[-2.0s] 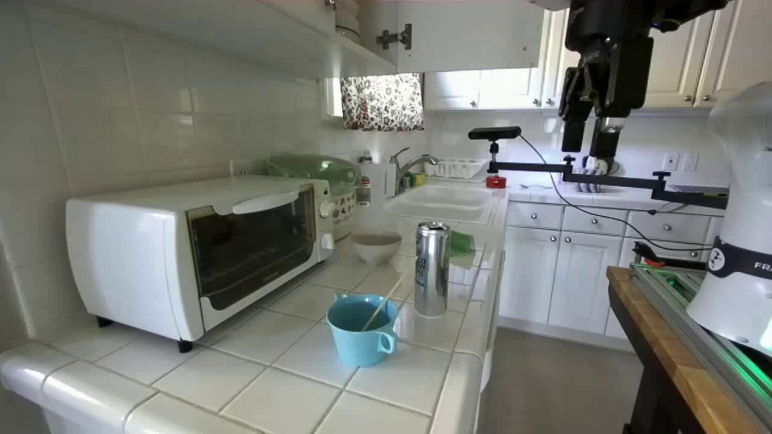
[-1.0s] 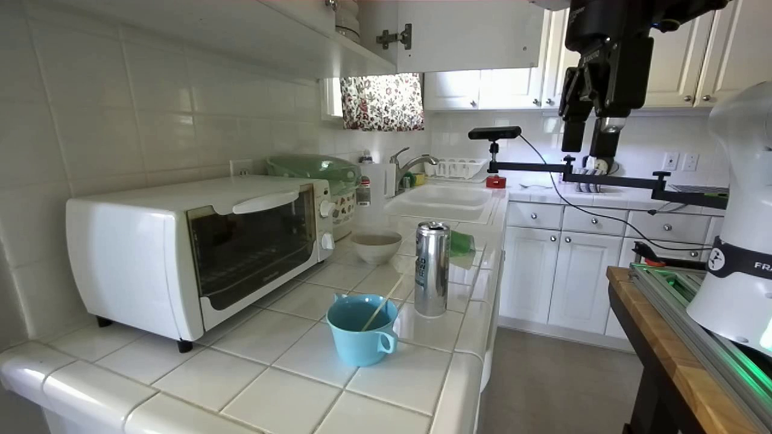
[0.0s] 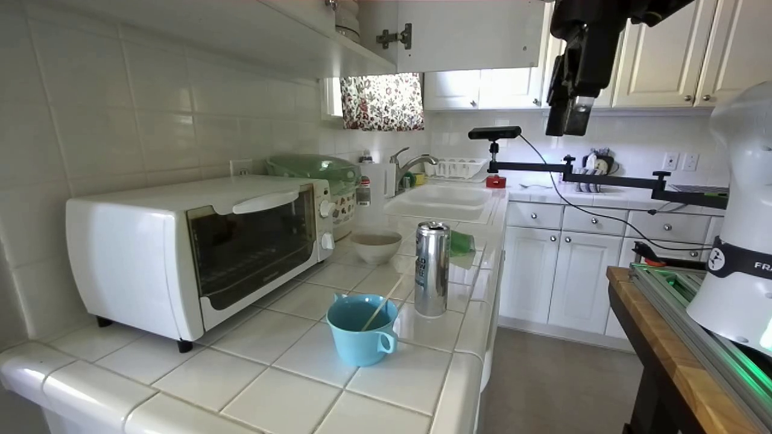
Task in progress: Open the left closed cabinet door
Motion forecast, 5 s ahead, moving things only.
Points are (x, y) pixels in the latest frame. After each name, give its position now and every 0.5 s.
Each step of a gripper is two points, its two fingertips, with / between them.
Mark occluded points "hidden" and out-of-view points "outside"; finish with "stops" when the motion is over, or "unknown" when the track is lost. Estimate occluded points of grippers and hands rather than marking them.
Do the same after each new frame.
gripper: (553, 136)/(572, 136) (521, 103)/(523, 92) (502, 76)/(494, 56) (478, 48)/(474, 15) (446, 6)/outside outside outside outside outside outside outside

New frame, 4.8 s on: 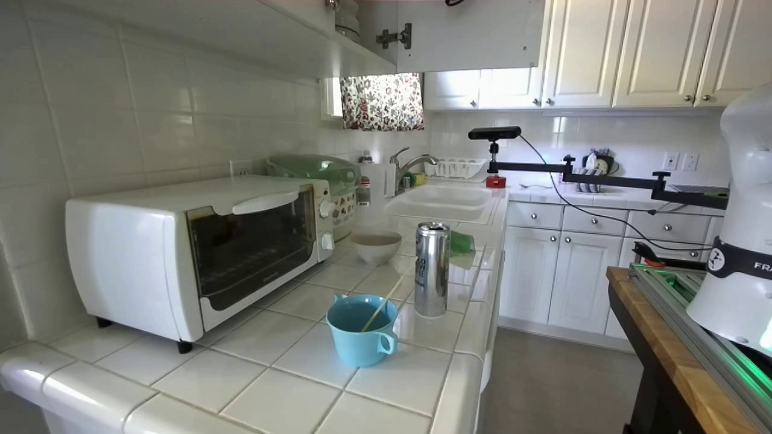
white cabinet door: (306, 12) (306, 12) (306, 12) (307, 12) (321, 11) (334, 11) (368, 8) (402, 6) (423, 4) hidden hidden

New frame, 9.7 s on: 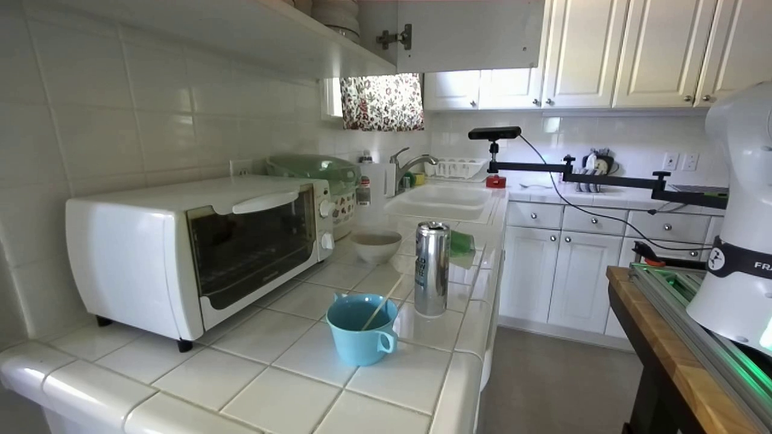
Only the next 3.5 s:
gripper: outside outside outside outside (426, 8)/outside (409, 42)/(393, 25) (432, 62)/(417, 48) (449, 71)/(436, 59)

